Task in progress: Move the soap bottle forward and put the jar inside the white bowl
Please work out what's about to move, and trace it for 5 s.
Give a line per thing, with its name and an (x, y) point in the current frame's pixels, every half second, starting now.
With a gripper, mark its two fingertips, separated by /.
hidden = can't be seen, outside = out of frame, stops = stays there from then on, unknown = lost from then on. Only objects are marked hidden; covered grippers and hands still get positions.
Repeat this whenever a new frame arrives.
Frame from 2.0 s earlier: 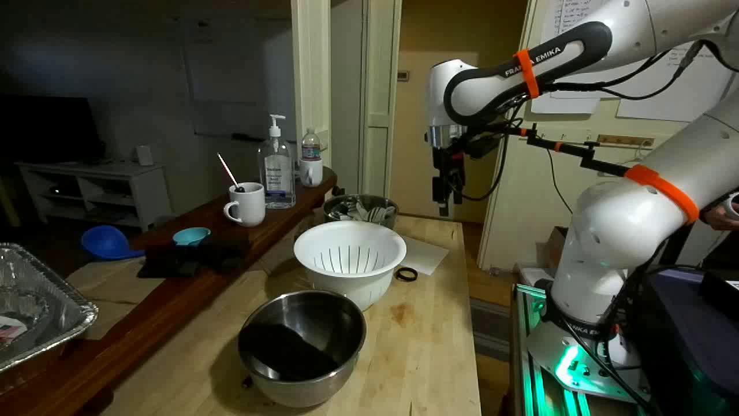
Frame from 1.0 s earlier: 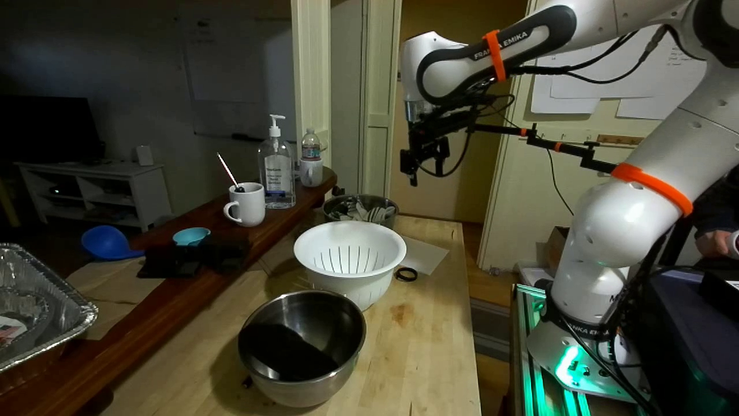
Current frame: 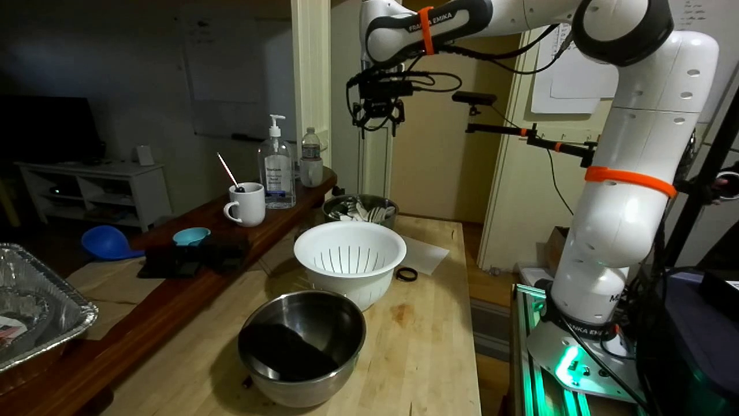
gripper: (393, 135)/(365, 138) (390, 136)/(362, 137) (350, 135)/(324, 129) (327, 133)/(301, 127) (322, 140)/(296, 134) (315, 157)/(289, 152) (315, 162)/(289, 157) (314, 145)/(289, 138) (315, 130)/(288, 123) (319, 137)/(292, 134) (326, 148)/(299, 145)

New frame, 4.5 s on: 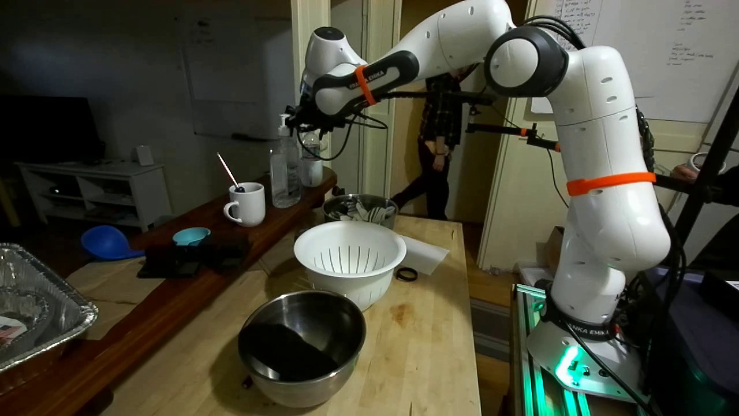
gripper: (319, 137)/(293, 135) (326, 148)/(299, 145) (325, 151)/(299, 145) (298, 154)/(271, 145) (285, 151)/(258, 141) (284, 148)/(259, 137) (271, 147)/(244, 136) (255, 142)/(228, 133) (248, 139)/(225, 131) (241, 125)/(219, 120) (248, 117)/(228, 115)

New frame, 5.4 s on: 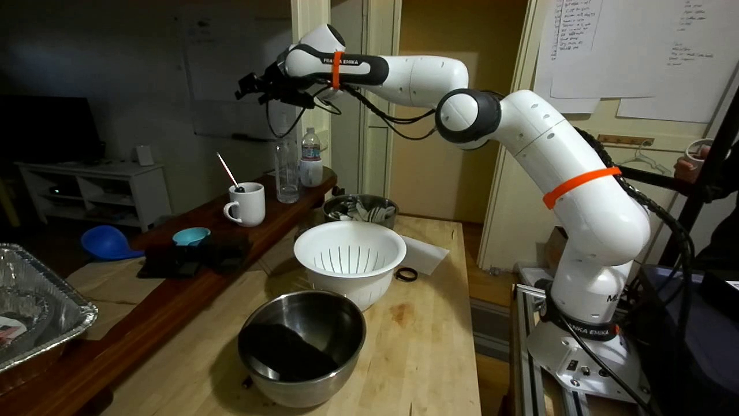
gripper: (259, 102)/(238, 97) (263, 81)/(239, 72) (288, 87)/(263, 81) (319, 113)/(295, 116) (329, 125)/(304, 133) (303, 132)/(274, 138) (309, 133)/(279, 136) (302, 133)/(272, 136) (300, 142)/(270, 145) (300, 147)/(273, 150) (296, 148)/(275, 150)

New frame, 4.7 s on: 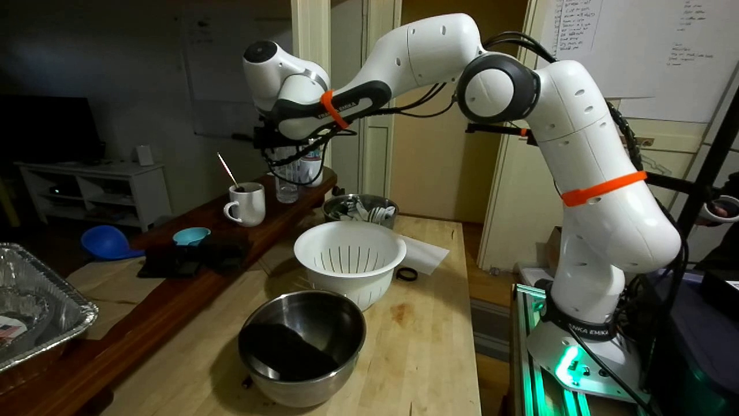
clear soap pump bottle: (286, 165) (276, 151) (263, 136) (242, 127) (233, 144) (225, 153) (223, 160) (228, 163) stops
gripper: (297, 148)/(275, 150) (293, 146)/(272, 147) (279, 121)/(257, 119) (257, 114)/(235, 109) (248, 131)/(227, 130) (234, 135)/(213, 138) (234, 147)/(215, 152) (240, 146)/(219, 153) (245, 132)/(218, 138) (240, 105)/(212, 102) (292, 111)/(267, 114)

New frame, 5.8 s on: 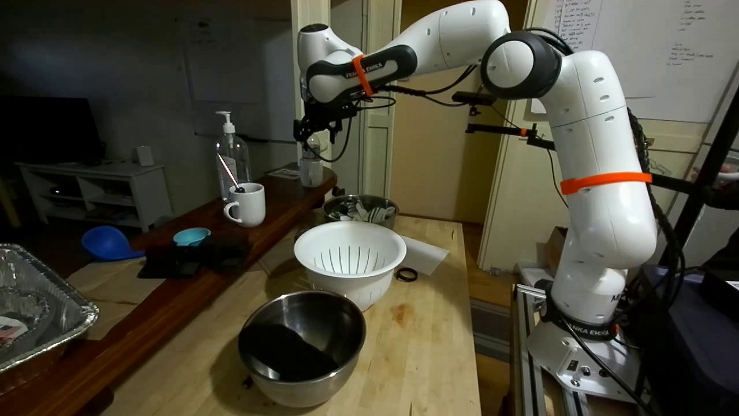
gripper: (332, 142)/(307, 149) (320, 145)/(294, 149) (324, 147)/(298, 148) (325, 151)/(298, 152) (330, 165)/(304, 166) (332, 164)/(307, 164) (328, 162)/(303, 162) (327, 163)/(303, 162) (325, 165)/(300, 165) (321, 170)/(296, 170) (321, 175)/(300, 174)

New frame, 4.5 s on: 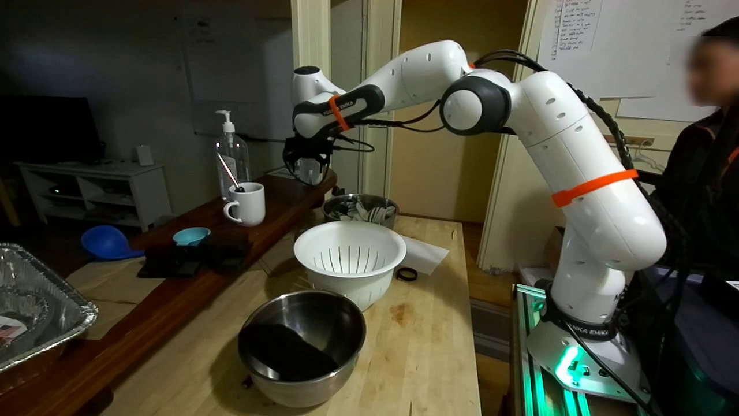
plastic jar with white contents: (307, 159) (308, 159) (309, 159) (309, 159) (311, 152) (313, 143) (314, 137) (315, 133) (315, 129) (308, 138) (308, 159)
gripper: (321, 171)/(296, 170) (321, 175)/(300, 174) (319, 172)/(303, 172) (313, 173)/(308, 173) (314, 172)/(310, 172) (307, 161)/(303, 161) (309, 158)/(305, 158) (322, 158)/(318, 157) (329, 146)/(324, 146) (319, 158)/(313, 159) (319, 185)/(313, 186)

